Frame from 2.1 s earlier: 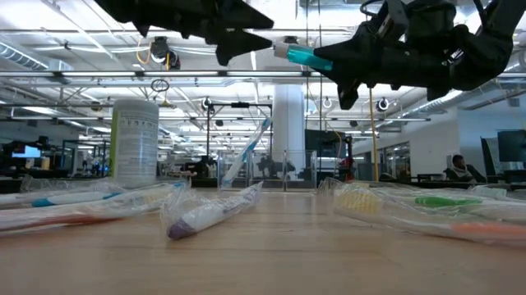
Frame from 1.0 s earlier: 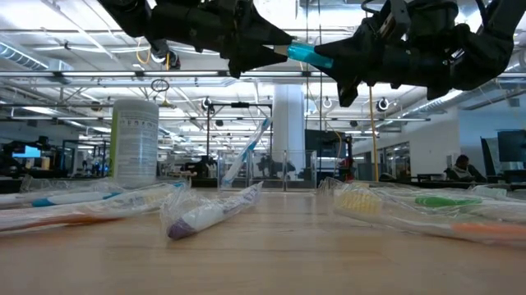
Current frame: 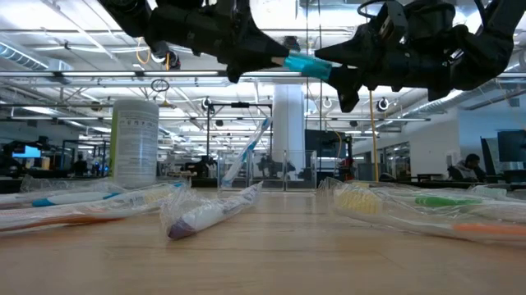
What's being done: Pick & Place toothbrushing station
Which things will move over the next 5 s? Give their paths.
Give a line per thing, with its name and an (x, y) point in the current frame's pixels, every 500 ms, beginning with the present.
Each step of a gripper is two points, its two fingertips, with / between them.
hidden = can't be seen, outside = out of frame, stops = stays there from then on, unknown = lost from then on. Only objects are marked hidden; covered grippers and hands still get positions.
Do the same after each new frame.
small teal mouthwash bottle: (302, 65) (286, 90) (271, 115) (258, 156) (257, 165) (260, 163) (263, 165) stops
robot's left gripper: (285, 59)/(287, 52) (264, 81)/(265, 77) (258, 112)/(258, 111) (255, 142)/(254, 143) (255, 151)/(253, 153) (259, 149)/(256, 152) (259, 149)/(257, 152) (261, 148)/(257, 152) (250, 102)/(247, 104) (190, 62)/(189, 55) (156, 125)/(161, 119)
robot's right gripper: (315, 57)/(309, 72) (309, 78)/(308, 91) (309, 78)/(308, 90) (309, 77)/(308, 88) (309, 78)/(308, 89) (309, 78)/(308, 89) (309, 78)/(308, 89) (309, 78)/(308, 89) (309, 79)/(308, 90) (311, 95)/(311, 107) (314, 101)/(314, 115)

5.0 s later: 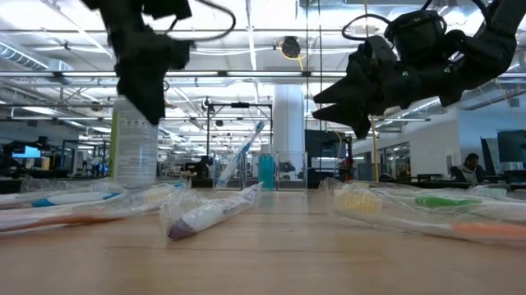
wrapped blue and white toothbrush: (107, 194) (107, 194) (107, 194) (109, 195) (109, 195) (149, 177) (218, 113) (246, 90) (245, 114) (244, 139) (267, 119)
robot's left gripper: (156, 125)/(161, 119) (170, 166)/(182, 161) (168, 197)/(180, 197) (171, 198)/(178, 199) (175, 198)/(180, 198) (214, 180)/(216, 179) (264, 72)/(265, 70) (265, 56)/(267, 54) (263, 105)/(265, 104) (265, 108)/(267, 108) (261, 61)/(264, 60)

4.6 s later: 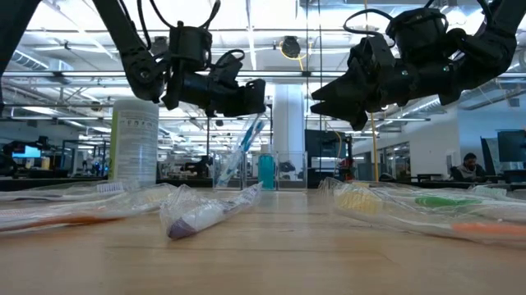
wrapped blue and white toothbrush: (244, 143) (273, 113) (290, 105) (291, 131) (292, 152) (295, 153) stops
robot's left gripper: (264, 108)/(267, 108) (269, 53)/(271, 52) (310, 74)/(312, 73) (307, 115)/(309, 114) (299, 120)/(308, 119) (267, 87)/(277, 85) (190, 78)/(194, 73) (126, 118)/(127, 113) (92, 180)/(93, 175) (93, 193)/(95, 189) (88, 200)/(88, 199)
robot's right gripper: (312, 97)/(311, 109) (312, 97)/(311, 109) (312, 99)/(311, 110) (314, 105)/(313, 116) (314, 105)/(313, 116) (311, 101)/(312, 111) (314, 109)/(317, 117) (316, 108)/(320, 115) (318, 113)/(322, 120) (319, 120)/(323, 127) (319, 120)/(323, 127)

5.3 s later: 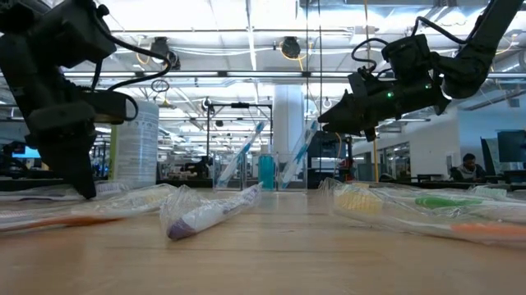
wrapped lavender and white toothbrush: (53, 193) (111, 166) (173, 104) (217, 78) (229, 97) (227, 121) (226, 144) (226, 149) stops
robot's left gripper: (91, 199)/(92, 198) (129, 180)/(130, 180) (205, 62)/(205, 61) (225, 39)/(226, 39) (251, 76)/(252, 76) (250, 121)/(251, 121) (236, 127)/(240, 127) (223, 120)/(233, 122) (189, 110)/(192, 98) outside outside

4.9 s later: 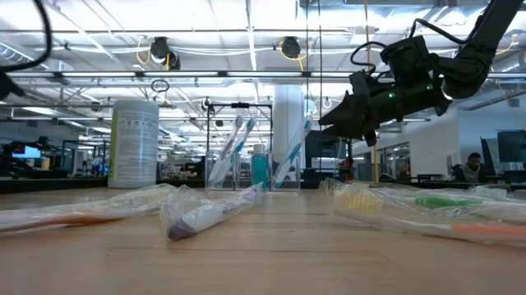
small teal mouthwash bottle: hidden hidden hidden hidden hidden (25, 188) (167, 120) (240, 107) (254, 134) (250, 148) (242, 166)
robot's left gripper: outside outside outside outside outside outside (192, 111)/(200, 107) (257, 72)/(265, 70) (261, 122)/(269, 121) (257, 133)/(265, 133) (257, 133)/(269, 134)

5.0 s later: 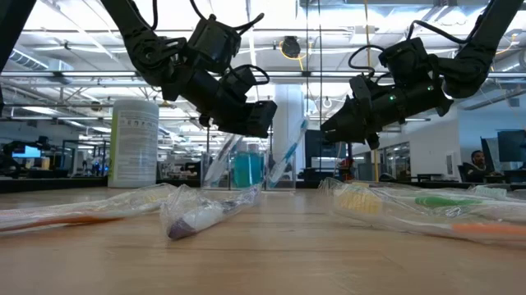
wrapped red and white toothbrush: (390, 188) (390, 188) (390, 188) (390, 188) (390, 188) (390, 188) (390, 188) (388, 188) (383, 187) (337, 114) (293, 69)
robot's left gripper: (257, 133)/(269, 134) (258, 131)/(270, 132) (253, 92)/(263, 86) (187, 56)/(192, 48) (161, 98)/(166, 92) (165, 116)/(169, 110) (166, 114)/(171, 107) (168, 109)/(173, 102) (168, 109)/(173, 102) (171, 102)/(175, 94) (173, 96)/(177, 88)
robot's right gripper: (321, 128)/(326, 137) (321, 128)/(326, 137) (322, 130)/(326, 138) (322, 133)/(326, 141) (332, 152)/(334, 159) (355, 157)/(357, 157) (361, 169)/(365, 169) (359, 193)/(364, 191) (352, 186)/(354, 186) (306, 83)/(307, 84) (272, 31)/(273, 32)

